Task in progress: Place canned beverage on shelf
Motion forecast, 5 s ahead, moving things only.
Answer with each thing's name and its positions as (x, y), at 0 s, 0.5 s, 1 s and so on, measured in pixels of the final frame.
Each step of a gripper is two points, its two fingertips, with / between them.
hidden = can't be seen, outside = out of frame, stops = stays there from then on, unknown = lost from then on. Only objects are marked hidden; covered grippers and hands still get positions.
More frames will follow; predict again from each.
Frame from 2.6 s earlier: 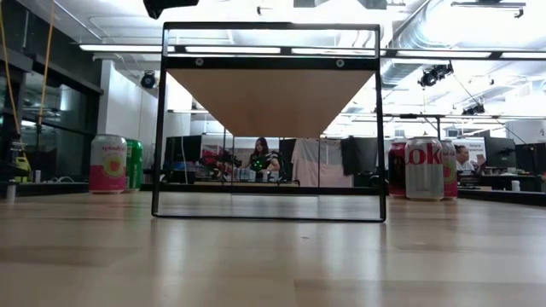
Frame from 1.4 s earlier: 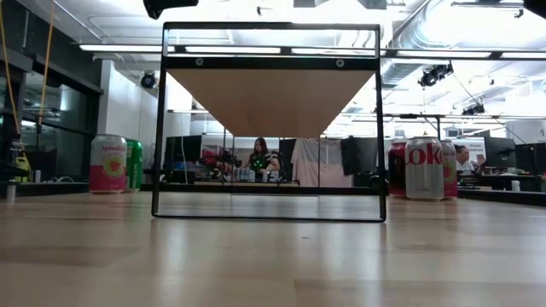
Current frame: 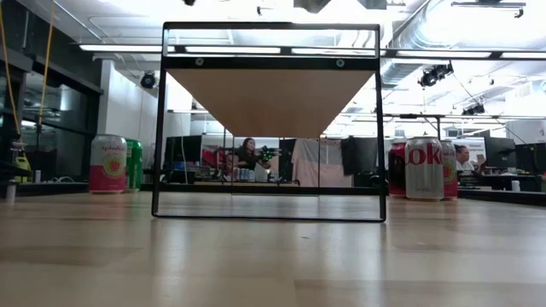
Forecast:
blue and silver beverage can: (322, 0) (286, 8) (265, 0) (260, 0) (238, 8) hidden hidden hidden hidden hidden hidden
robot's left gripper: outside (285, 0)/outside (294, 20)/outside (291, 13)/outside (249, 40)/(251, 31) (243, 14)/outside outside outside outside outside outside
robot's right gripper: outside outside outside outside outside outside/(367, 12) outside outside outside outside outside

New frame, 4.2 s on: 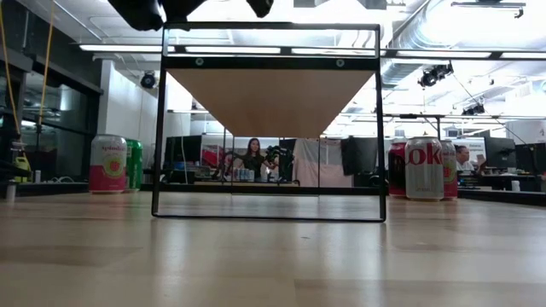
robot's left gripper: outside outside outside (226, 15)/outside (201, 21)/outside (197, 20)/outside (199, 0)/outside stops
robot's right gripper: outside outside outside outside (288, 29)/(298, 44) (280, 66)/(288, 74) (271, 79)/(280, 85) (267, 83)/(278, 90) (280, 73)/(290, 80) (288, 71)/(294, 80) (291, 70)/(294, 79)

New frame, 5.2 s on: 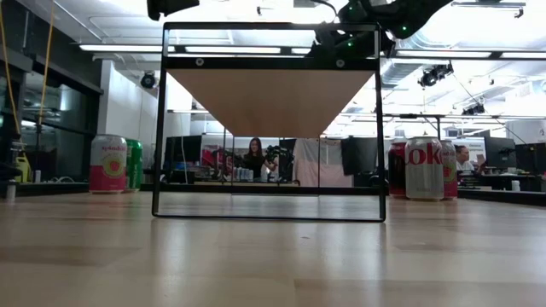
robot's left gripper: (198, 0)/outside (198, 0)/outside (197, 8)/outside (197, 8)/outside (197, 8)/outside (197, 8)/outside (197, 8)/outside (193, 8)/outside (189, 5)/outside (200, 17)/outside (176, 11)/outside
robot's right gripper: (291, 71)/(294, 79) (280, 67)/(283, 73) (286, 81)/(289, 87) (269, 99)/(269, 99) (271, 98)/(271, 98) (273, 97)/(273, 97) (273, 97)/(273, 97) (281, 97)/(281, 97) (312, 50)/(312, 50) (316, 28)/(316, 28) (322, 31)/(322, 31)

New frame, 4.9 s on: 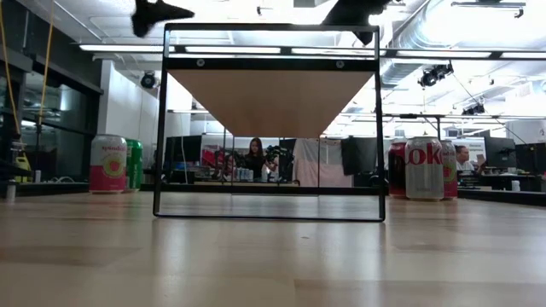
blue and silver beverage can: hidden hidden hidden hidden hidden hidden hidden hidden (247, 0) (257, 1) (269, 3)
robot's left gripper: (191, 14)/outside outside outside outside outside outside outside outside outside outside outside
robot's right gripper: (320, 29)/(320, 29) (328, 38)/(328, 38) (328, 38)/(328, 38) (328, 38)/(328, 38) (327, 37)/(327, 37) (327, 37)/(327, 37) (318, 26)/(318, 26) outside outside outside/(259, 5) outside/(258, 2)

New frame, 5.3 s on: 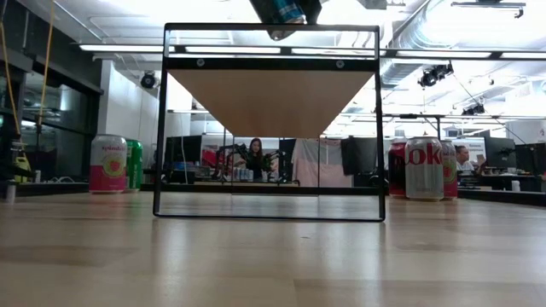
blue and silver beverage can: (276, 3) (293, 9) (308, 11) (288, 15) (269, 43) (254, 66) (253, 69) (259, 69) (263, 69) stops
robot's left gripper: outside outside outside outside outside outside outside outside outside outside (202, 28)/(218, 10)
robot's right gripper: outside outside/(271, 5) (323, 15)/(316, 37) (271, 1)/(278, 19) (248, 53)/(261, 65) (250, 76)/(263, 86) (249, 79)/(265, 90) (247, 81)/(264, 93) (258, 77)/(275, 86) (292, 46)/(305, 58) (298, 31)/(306, 42)

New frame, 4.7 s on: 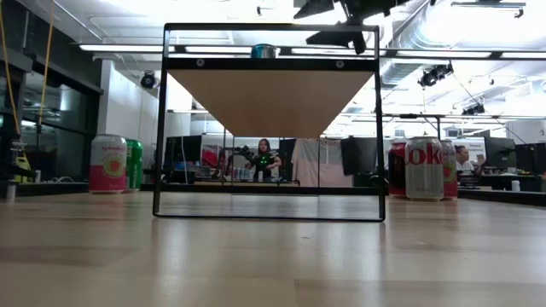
blue and silver beverage can: (264, 69) (264, 69) (264, 69) (264, 69) (258, 67) (256, 66) (257, 66) (257, 66) (257, 66) (259, 66) (279, 63)
robot's left gripper: outside (211, 55)/(222, 44) (239, 81)/(239, 81) (244, 81)/(244, 81) (253, 89)/(253, 89) (237, 77)/(237, 77) (204, 22)/(204, 22) (200, 28)/(200, 28) stops
robot's right gripper: (295, 21)/(306, 41) (303, 56)/(303, 57) (287, 83)/(287, 84) (283, 85)/(283, 85) (280, 80)/(280, 80) (288, 63)/(288, 63) outside (238, 10)/(255, 34) (241, 41)/(260, 57) (242, 53)/(259, 65) (260, 57)/(270, 63)

